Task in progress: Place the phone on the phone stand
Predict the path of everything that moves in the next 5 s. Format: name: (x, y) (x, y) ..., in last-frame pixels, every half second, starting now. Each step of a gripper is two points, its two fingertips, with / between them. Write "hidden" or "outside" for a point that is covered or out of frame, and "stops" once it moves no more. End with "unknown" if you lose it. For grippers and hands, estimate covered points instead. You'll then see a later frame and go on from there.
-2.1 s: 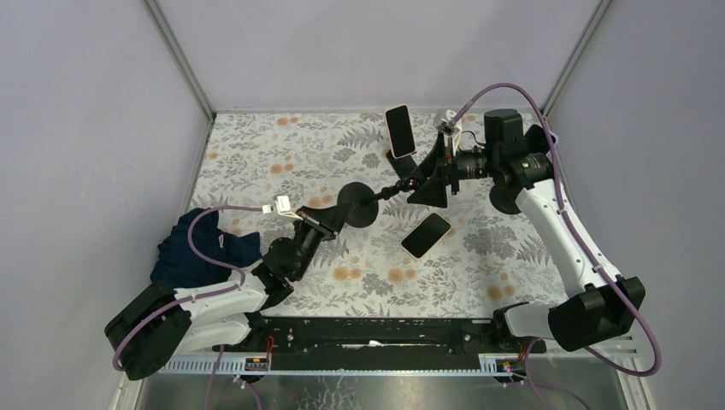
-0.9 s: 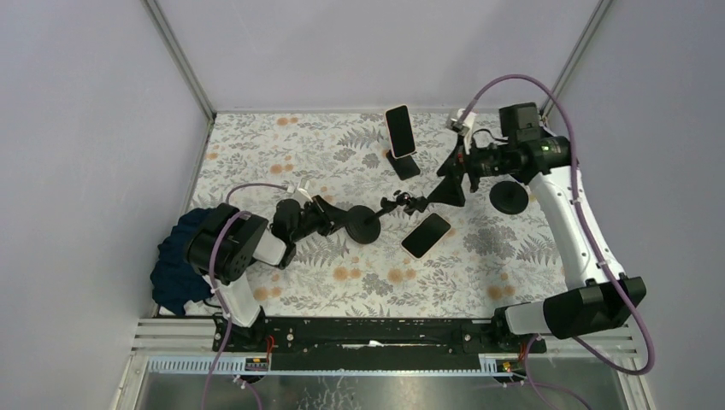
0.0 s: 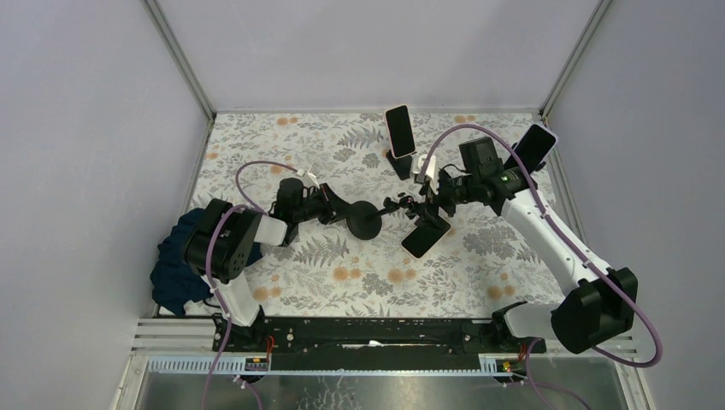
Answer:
black round-base phone stand: (381, 216) (381, 216) (375, 216) (372, 214) (370, 210) (365, 209) (363, 210) (364, 211) stops
robot's left gripper: (355, 208)/(356, 207) (355, 208)/(356, 207) (353, 207)/(354, 206) (340, 207)/(349, 202) (325, 192)/(338, 190) (342, 211)/(354, 230) (349, 205)/(362, 222) (362, 207)/(364, 210) (361, 204)/(363, 208) (355, 201)/(361, 207) (344, 198)/(356, 212)
robot's right gripper: (415, 222)/(419, 193) (417, 213)/(421, 203) (413, 211)/(414, 206) (408, 212)/(408, 210) (394, 207)/(395, 208) (375, 205)/(377, 208) (371, 202)/(373, 206) (370, 202)/(372, 206) (377, 195)/(382, 199) (402, 198)/(410, 191) (411, 207)/(420, 198)

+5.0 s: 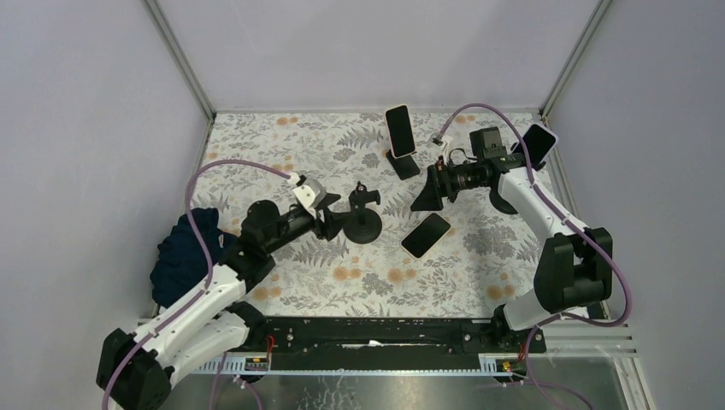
black phone with pale edge: (426, 234) (426, 234) (426, 234) (426, 234) (424, 236) (420, 240) (416, 245) (419, 245) (426, 243) (430, 239) (433, 221)
robot's left gripper: (343, 197)/(356, 213) (333, 190)/(350, 202) (421, 226)/(448, 240) (406, 234)/(430, 253) (403, 232)/(424, 250) (404, 234)/(422, 249) (393, 246)/(412, 260) (401, 248)/(422, 257) (410, 251)/(430, 258) (413, 249)/(433, 257) (399, 223)/(418, 244)
robot's right gripper: (412, 208)/(420, 198) (434, 216)/(446, 201) (451, 215)/(467, 201) (457, 214)/(475, 202) (457, 214)/(474, 202) (457, 214)/(474, 202) (451, 212)/(466, 207) (435, 226)/(447, 230) (429, 235)/(437, 242) (430, 231)/(431, 233) (436, 212)/(437, 211)

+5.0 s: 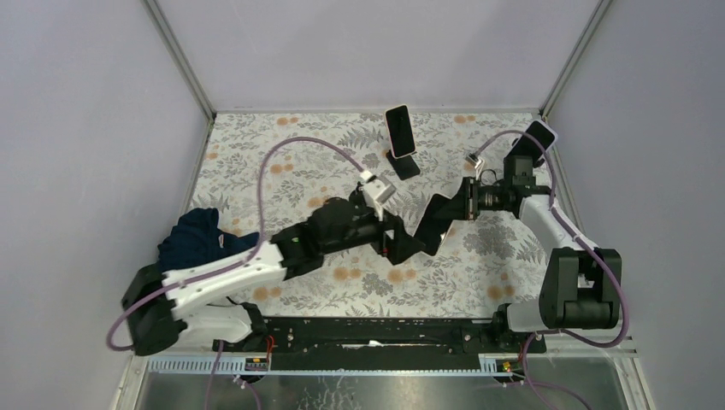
black phone with pale edge: (434, 223) (422, 206) (414, 205) (409, 209) (406, 210) (404, 210) (396, 190) (388, 171) (387, 172) (386, 172) (381, 184)
robot's left gripper: (405, 224)/(425, 244) (388, 216)/(400, 233) (413, 224)/(413, 225) (411, 230)/(411, 231) (408, 229)/(408, 230) (404, 228)/(404, 230) (353, 202)/(371, 217) (339, 201)/(357, 206) (345, 201)/(356, 204) (345, 201)/(348, 202) (357, 204)/(358, 205)
robot's right gripper: (435, 214)/(436, 214) (431, 190)/(431, 188) (411, 197)/(410, 194) (402, 207)/(401, 201) (400, 205)/(400, 203) (401, 207)/(400, 204) (392, 175)/(392, 172) (385, 168)/(385, 165) (384, 166)/(383, 163) (383, 167)/(383, 165) (368, 196)/(367, 192)

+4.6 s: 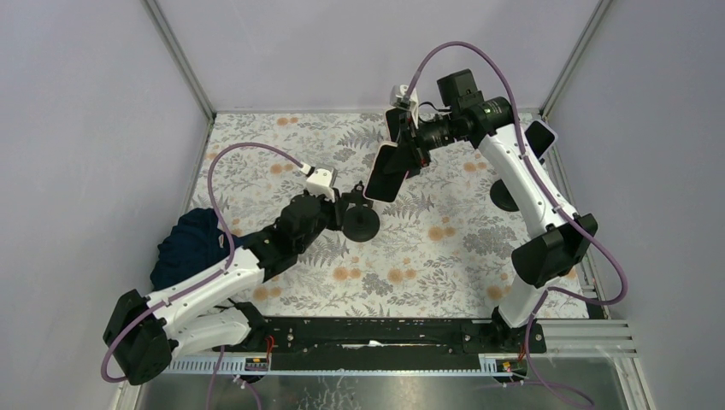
black phone with pale edge: (386, 172) (380, 187) (374, 201) (372, 212) (370, 223) (367, 225) (369, 222) (373, 222) (376, 219) (377, 216) (377, 212)
black round-base phone stand: (360, 215) (367, 222) (374, 229) (377, 232) stops
robot's left gripper: (346, 202)/(349, 203) (358, 205)/(359, 206) (364, 208)/(365, 209) (365, 209)/(366, 210) (368, 210)/(370, 211) (371, 212)/(372, 213) (372, 211)/(373, 212) (371, 209)/(372, 210) (371, 207)/(373, 209) (374, 204)/(375, 205) (371, 201)/(372, 202)
robot's right gripper: (383, 170)/(383, 167) (368, 203)/(366, 199) (370, 206)/(368, 203) (388, 190)/(387, 186) (368, 223)/(365, 220) (359, 226)/(357, 222) (367, 222)/(365, 218) (373, 222)/(371, 219) (374, 217)/(373, 214) (376, 215)/(375, 212) (379, 210)/(378, 207)

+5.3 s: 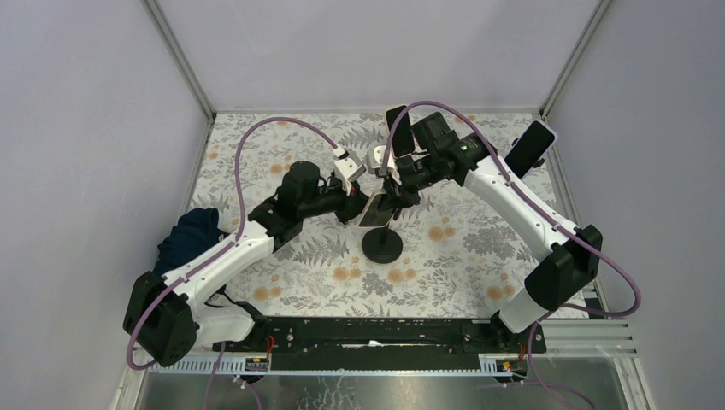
black phone with pale edge: (378, 210) (377, 205) (376, 203) (376, 201) (377, 199) (378, 199) (403, 194) (423, 195) (439, 190) (456, 187) (476, 191)
black round-base phone stand: (382, 234) (382, 233) (381, 232) (382, 231) (382, 231) (382, 231) (406, 218) (430, 211) (430, 214) (429, 218) (431, 223)
robot's left gripper: (371, 200)/(372, 201) (370, 197)/(371, 198) (366, 196)/(366, 197) (363, 194)/(363, 194) (362, 192)/(362, 192) (363, 193)/(363, 193) (362, 192)/(362, 192) (351, 207)/(351, 207) (363, 206)/(373, 213) (404, 184)/(418, 205) (431, 198)/(444, 214)
robot's right gripper: (381, 208)/(380, 205) (380, 204)/(379, 201) (376, 202)/(376, 199) (378, 200)/(378, 197) (379, 199)/(380, 196) (381, 199)/(382, 196) (382, 198)/(383, 195) (424, 196)/(426, 193) (424, 186)/(426, 184) (459, 189)/(461, 187) (482, 193)/(484, 191)

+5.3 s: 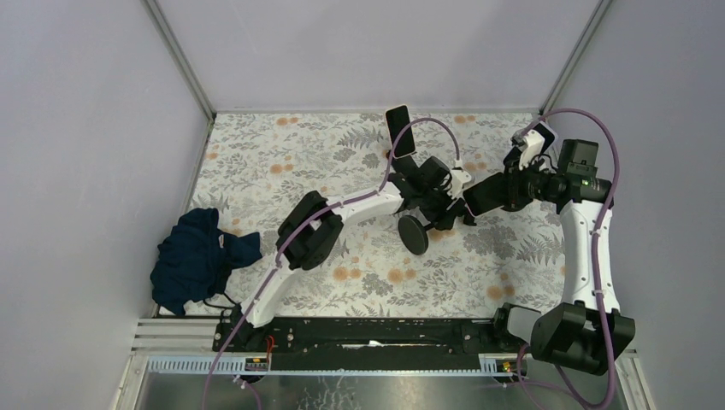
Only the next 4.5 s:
black phone with pale edge: (487, 194) (472, 197) (455, 200) (429, 181) (404, 161) (395, 176) (424, 164) (445, 162) (443, 176) (443, 177)
black round-base phone stand: (432, 225) (405, 221) (374, 216) (373, 218) (387, 224) (393, 230) stops
robot's left gripper: (436, 209)/(447, 222) (425, 220)/(427, 222) (374, 204)/(376, 206) (383, 198)/(385, 200) (398, 207)/(399, 209) (395, 213)/(398, 217) (387, 212)/(395, 223) (375, 209)/(387, 226) (391, 196)/(409, 209) (392, 209)/(404, 218)
robot's right gripper: (488, 193)/(490, 192) (485, 194)/(487, 193) (462, 203)/(464, 201) (421, 190)/(422, 189) (405, 161)/(407, 160) (392, 178)/(393, 176) (425, 164)/(427, 162) (446, 166)/(449, 163) (444, 177)/(446, 175) (445, 177)/(447, 175)

